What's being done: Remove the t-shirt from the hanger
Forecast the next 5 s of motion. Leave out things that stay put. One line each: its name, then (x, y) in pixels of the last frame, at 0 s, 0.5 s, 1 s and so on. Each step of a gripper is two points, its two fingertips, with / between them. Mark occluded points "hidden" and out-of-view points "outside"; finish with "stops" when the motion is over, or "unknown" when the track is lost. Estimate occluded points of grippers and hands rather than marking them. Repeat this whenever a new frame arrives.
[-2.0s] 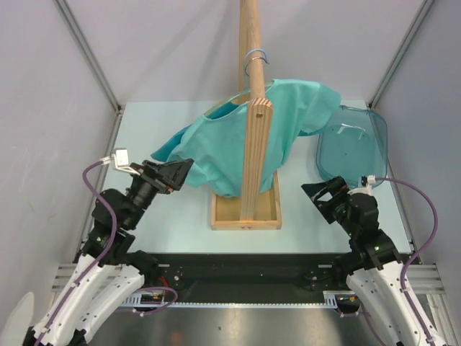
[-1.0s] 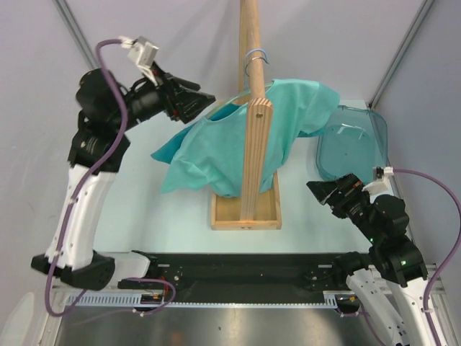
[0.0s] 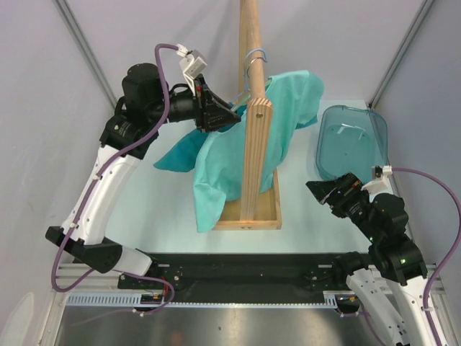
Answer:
mint green t-shirt: (252, 143) (254, 137) (251, 138) (238, 160) (238, 184) (239, 192) (239, 193) (238, 194) (240, 191) (252, 182) (254, 182)
dark teal t-shirt: (238, 137) (239, 138) (239, 137) (243, 136) (254, 132) (259, 130) (260, 130) (261, 130) (256, 131) (246, 134) (246, 134)
pale green hanger: (258, 107) (262, 105) (260, 104) (242, 127) (254, 153) (262, 163) (263, 163) (263, 163) (268, 163) (281, 161) (285, 161)
robot's left gripper: (237, 112)/(241, 117) (240, 112)/(240, 113) (233, 112)/(234, 112) (208, 142)/(209, 142) (233, 165)/(234, 165) (252, 165)/(253, 165) (253, 164)/(253, 165) (253, 165)/(253, 165) (246, 160)/(252, 165) (209, 164)/(223, 174) (212, 173)/(216, 175)
robot's right gripper: (308, 182)/(322, 192) (308, 182)/(322, 192) (308, 183)/(322, 193) (307, 184)/(321, 194) (303, 178)/(320, 187) (294, 147)/(309, 150) (266, 149)/(281, 146) (260, 143)/(269, 141) (276, 141)/(276, 141) (296, 139)/(296, 139) (299, 141)/(299, 141)

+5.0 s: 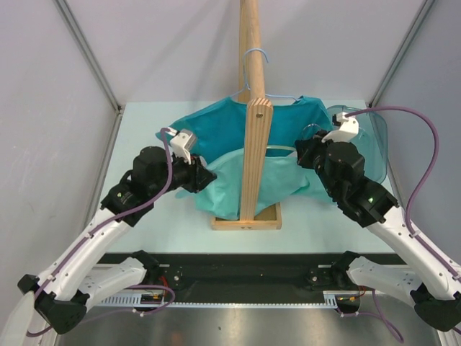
mint green t-shirt: (254, 182) (258, 181) (264, 184) (267, 186) (267, 187) (264, 189) (261, 190) stops
pale green hanger: (285, 161) (289, 159) (291, 157) (272, 156) (259, 158) (251, 166) (249, 168) (245, 167) (239, 167) (215, 164) (204, 141)
robot's left gripper: (212, 173)/(216, 175) (193, 167)/(193, 167) (190, 167)/(190, 167) (198, 168)/(211, 173) (201, 144)/(217, 155) (228, 157)/(240, 168) (231, 165)/(232, 165) (229, 165)/(230, 166) (226, 168)/(227, 169) (189, 172)/(190, 173) (169, 155)/(170, 156)
robot's right gripper: (299, 141)/(299, 141) (312, 143)/(312, 143) (325, 146)/(325, 146) (294, 139)/(294, 139) (274, 135)/(274, 135) (264, 140)/(264, 140) (259, 143)/(277, 142) (268, 158)/(284, 159) (282, 158)/(282, 158) (310, 159)/(310, 159) (307, 160)/(307, 160)

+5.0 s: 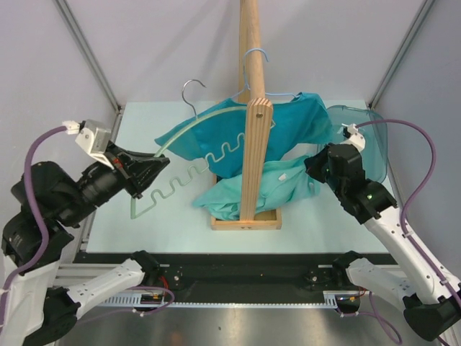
mint green t-shirt: (258, 188) (261, 189) (264, 193) (264, 194) (291, 180) (317, 180) (319, 202) (311, 219) (305, 223) (307, 221) (310, 216)
dark teal t-shirt: (246, 133) (249, 133) (258, 134) (259, 133) (252, 134) stops
pale green hanger: (202, 141) (230, 138) (251, 137) (260, 136) (279, 127) (263, 126) (273, 128) stops
light blue wire hanger: (249, 95) (252, 95) (261, 94) stops
wooden clothes rack: (250, 126) (254, 126) (260, 126) stops
robot's left gripper: (169, 156)/(170, 156) (195, 148)/(196, 149) (219, 138)/(220, 139) (228, 137)/(229, 140) (185, 154)/(204, 167) (182, 161)/(200, 171) (182, 159)/(200, 169) (180, 161)/(198, 171) (182, 168)/(200, 177) stops
robot's right gripper: (308, 160)/(308, 160) (304, 159)/(304, 159) (301, 168)/(301, 168) (304, 169)/(304, 169) (339, 151)/(339, 151) (375, 151)/(375, 151) (396, 158)/(396, 158) (312, 201)/(314, 202) (280, 209)/(302, 217) (287, 213)/(299, 219) (311, 206)/(311, 206)

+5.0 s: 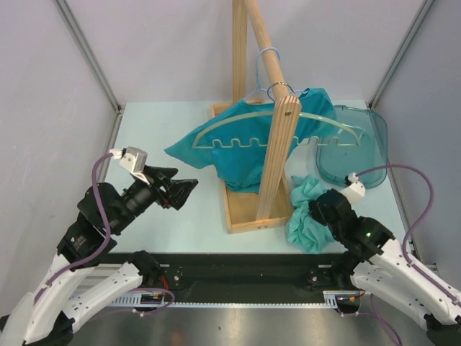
mint green t-shirt: (310, 216) (341, 182) (359, 160) (350, 155) (341, 154) stops
dark teal t-shirt: (252, 137) (252, 137) (252, 137) (252, 137) (252, 137) (252, 137) (252, 137) (248, 137) (236, 136) (235, 129) (204, 154)
pale green hanger: (277, 129) (274, 129) (272, 129) (269, 130) (269, 130) (268, 130) (266, 131) stops
light blue wire hanger: (261, 94) (261, 94) (261, 94) (261, 94) (261, 94) (261, 94) (261, 94) (259, 92) (252, 85) (235, 72) (207, 99)
robot's left gripper: (179, 169)/(197, 178) (158, 166)/(177, 172) (133, 168)/(152, 169) (144, 162)/(167, 164) (151, 121)/(176, 125) (202, 90)/(218, 95) (227, 101)/(237, 109) (235, 105)/(238, 108) (237, 108)/(237, 108) (224, 95)/(224, 95) (197, 112)/(197, 112)
robot's right gripper: (313, 204)/(313, 204) (363, 164)/(363, 164) (381, 144)/(381, 144) (352, 141)/(363, 157) (338, 148)/(356, 167) (332, 159)/(350, 176) (317, 165)/(336, 179) (316, 167)/(335, 181) (317, 167)/(336, 182) (317, 169)/(336, 183) (315, 166)/(334, 180)

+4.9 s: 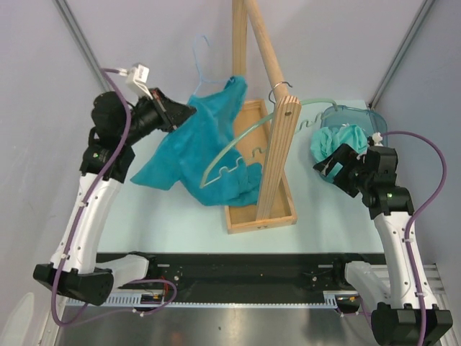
dark teal t-shirt: (202, 150) (218, 180) (230, 184) (232, 184) (232, 185) (242, 185) (245, 185) (246, 185) stops
light blue wire hanger: (203, 90) (227, 153) (248, 180) (250, 182) (258, 176) (274, 171) (278, 171) (279, 171) (279, 173) (275, 179) (273, 181)
robot's left gripper: (195, 108)/(195, 108) (222, 168)/(222, 168) (246, 194)/(246, 194) (248, 199)/(248, 199) (252, 192)/(252, 192) (267, 184)/(267, 184) (272, 187)/(272, 187) (272, 187)/(272, 187) (267, 191)/(270, 190) (246, 192)/(259, 197) (238, 207)/(250, 215)
robot's right gripper: (316, 166)/(334, 180) (304, 171)/(320, 182) (290, 167)/(305, 173) (291, 160)/(303, 163) (301, 160)/(318, 168) (288, 165)/(303, 169) (284, 166)/(294, 168) (286, 166)/(294, 167) (291, 168)/(291, 168) (299, 167)/(299, 167) (296, 163)/(296, 163)

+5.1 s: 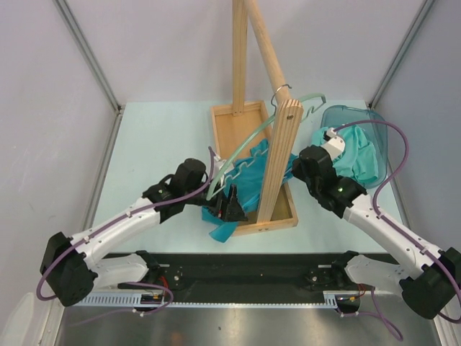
dark teal t-shirt: (246, 187) (248, 183) (249, 184) (249, 185) (256, 184) (252, 187) (251, 187) (251, 187) stops
light blue wire hanger: (274, 180) (278, 170) (290, 166) (287, 167) (291, 175) (290, 160) (283, 161) (284, 165) (284, 165) (284, 168) (288, 169)
robot's left gripper: (236, 211)/(248, 218) (230, 209)/(230, 209) (201, 202)/(201, 202) (206, 201)/(206, 201) (218, 200)/(219, 200) (205, 194)/(221, 194) (203, 191)/(216, 188) stops
robot's right gripper: (296, 161)/(296, 161) (301, 154)/(301, 154) (325, 154)/(325, 154) (316, 152)/(316, 152) (322, 168)/(322, 168) (317, 144)/(317, 144) (305, 145)/(305, 145) (311, 154)/(311, 154) (314, 148)/(314, 148) (313, 153)/(313, 153) (317, 152)/(317, 152)

